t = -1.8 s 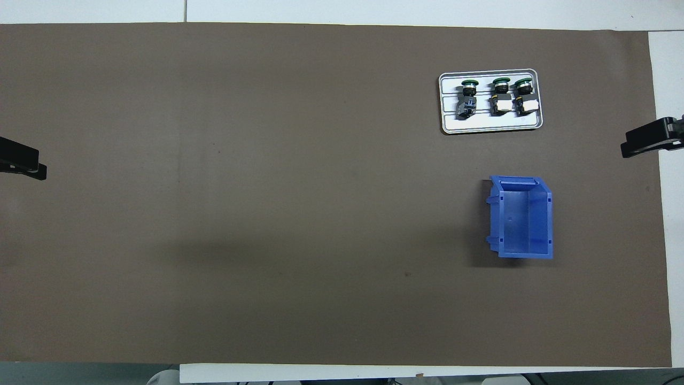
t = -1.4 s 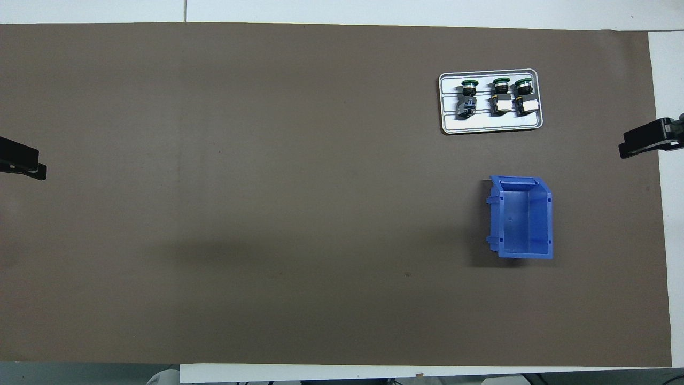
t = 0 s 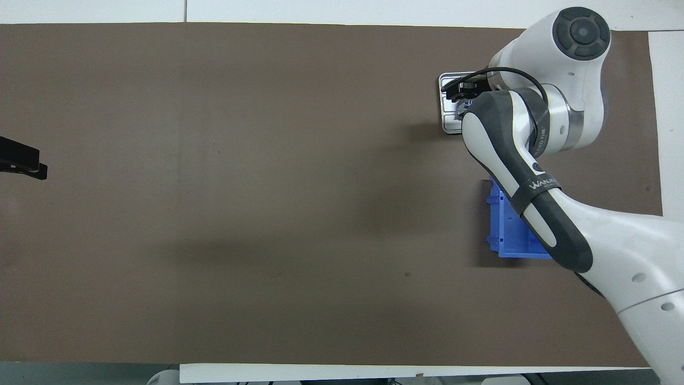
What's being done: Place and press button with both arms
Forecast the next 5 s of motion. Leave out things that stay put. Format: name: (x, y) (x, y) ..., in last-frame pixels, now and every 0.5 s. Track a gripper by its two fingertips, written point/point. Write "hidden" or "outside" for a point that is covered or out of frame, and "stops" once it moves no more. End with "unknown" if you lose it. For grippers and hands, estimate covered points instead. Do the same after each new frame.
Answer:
green push button: (468, 98) (468, 98) (468, 98) (469, 98) (473, 97) hidden hidden hidden hidden hidden (311, 192)
robot's right gripper: (495, 95)/(455, 96) (492, 104)/(459, 103) (489, 103)/(459, 102) (481, 104)/(462, 104) (480, 104)/(467, 104) (448, 124)/(433, 122) (362, 174)/(349, 166) (320, 186)/(317, 172) (307, 194)/(307, 181) (306, 200)/(306, 178) (317, 185)/(310, 145)

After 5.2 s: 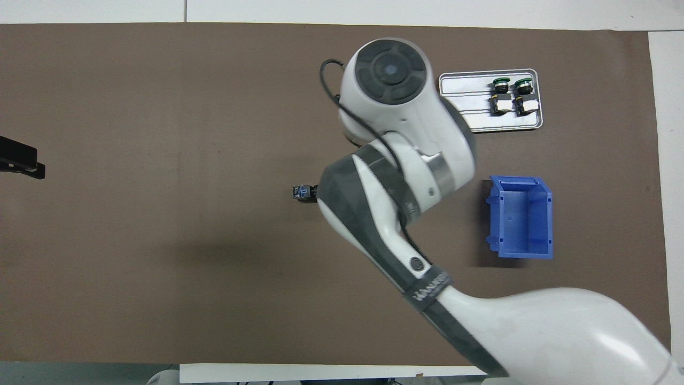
robot's left gripper: (36, 172)/outside (36, 169)/outside (84, 169)/(29, 199) (173, 168)/(141, 212) (247, 169)/(235, 213) (290, 172)/(286, 213) (309, 176)/(309, 214) (316, 177)/(318, 213) (318, 179)/(320, 206) (318, 184)/(320, 206) (321, 188)/(322, 201)
robot's right gripper: (367, 159)/(353, 117) (515, 142)/(473, 109) (648, 163)/(587, 151) (660, 178)/(601, 173) (674, 179)/(616, 178) stops

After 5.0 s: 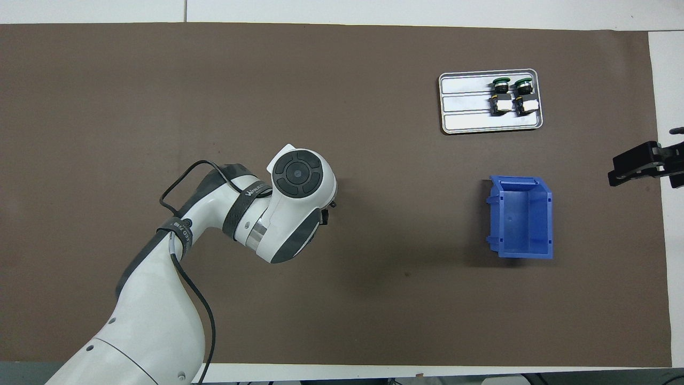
green push button: hidden hidden (297, 167) (293, 165) (274, 170) (272, 181) (276, 189) stops
robot's left gripper: (321, 188)/(322, 201) (316, 174)/(317, 187) (295, 158)/(296, 172) (297, 156)/(297, 170) (277, 161)/(278, 175) (275, 168)/(276, 182) (279, 180)/(282, 194) (280, 181)/(282, 195) (282, 182)/(284, 196) stops

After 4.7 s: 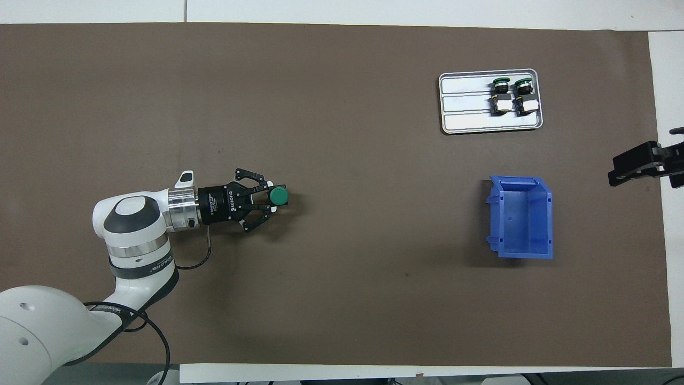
robot's left gripper: (282, 186)/(284, 199) (280, 184)/(283, 204) (275, 178)/(280, 207) (269, 172)/(276, 210) (268, 172)/(274, 210) (262, 174)/(264, 214) (244, 164)/(240, 207) (243, 158)/(230, 199) (249, 159)/(223, 194) (251, 161)/(218, 189) (260, 179)/(256, 182)

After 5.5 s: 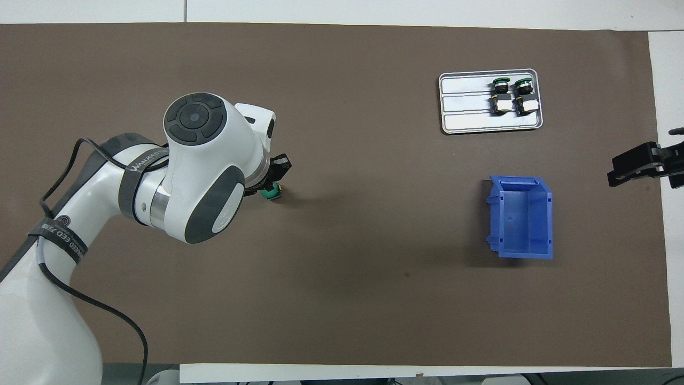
robot's left gripper: (267, 185)/(267, 185) (267, 188)/(267, 188) (266, 189)/(266, 189) (267, 189)/(267, 189) (263, 183)/(262, 184) (223, 158)/(207, 167) (137, 142)/(97, 162) (75, 154)/(23, 169) (57, 174)/(1, 187) (33, 181)/outside (27, 178)/outside
robot's right gripper: (671, 180)/(613, 179) (671, 180)/(613, 179) (671, 180)/(613, 179) (671, 180)/(613, 179) (670, 180)/(612, 179) (636, 163)/(581, 166) (513, 156)/(459, 158) (347, 177)/(296, 175) (286, 180)/(243, 182) (290, 182)/(252, 186) (289, 191)/(254, 195)

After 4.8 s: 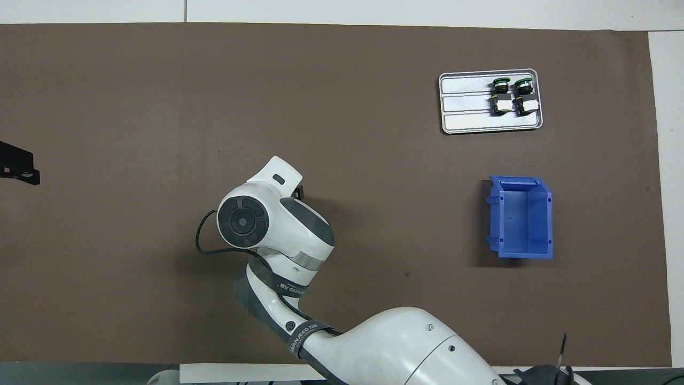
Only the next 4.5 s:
green push button: hidden hidden (358, 156) (407, 165) (495, 181) (544, 193) (531, 199) stops
robot's left gripper: (30, 178)/outside (17, 174)/outside (28, 179)/outside (28, 179)/outside (29, 177)/outside (42, 168)/outside (46, 170)/outside (46, 175)/outside stops
robot's right gripper: (290, 188)/(252, 193) (281, 192)/(265, 194) (302, 176)/(286, 177) (455, 166)/(435, 170) (564, 189)/(545, 195) (541, 197)/(525, 202) (536, 204)/(518, 209) (568, 181)/(526, 194) (656, 173)/(604, 185) outside/(629, 165)

